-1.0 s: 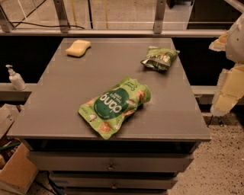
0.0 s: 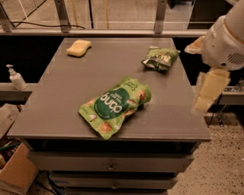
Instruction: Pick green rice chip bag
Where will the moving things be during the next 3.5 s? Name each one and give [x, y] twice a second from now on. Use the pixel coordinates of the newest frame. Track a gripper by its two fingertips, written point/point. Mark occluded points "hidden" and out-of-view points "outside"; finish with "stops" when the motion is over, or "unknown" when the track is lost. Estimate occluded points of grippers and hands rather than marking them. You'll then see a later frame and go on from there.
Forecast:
green rice chip bag: [115, 107] [115, 107] [115, 107] [115, 106] [115, 103] [115, 100] [113, 93] [109, 84]
robot gripper: [196, 113]/[185, 50] [172, 116]/[160, 58] [147, 120]/[134, 66] [129, 120]/[116, 73] [125, 113]/[115, 78] [120, 107]/[114, 84] [117, 99]/[111, 80] [113, 92]/[108, 71]

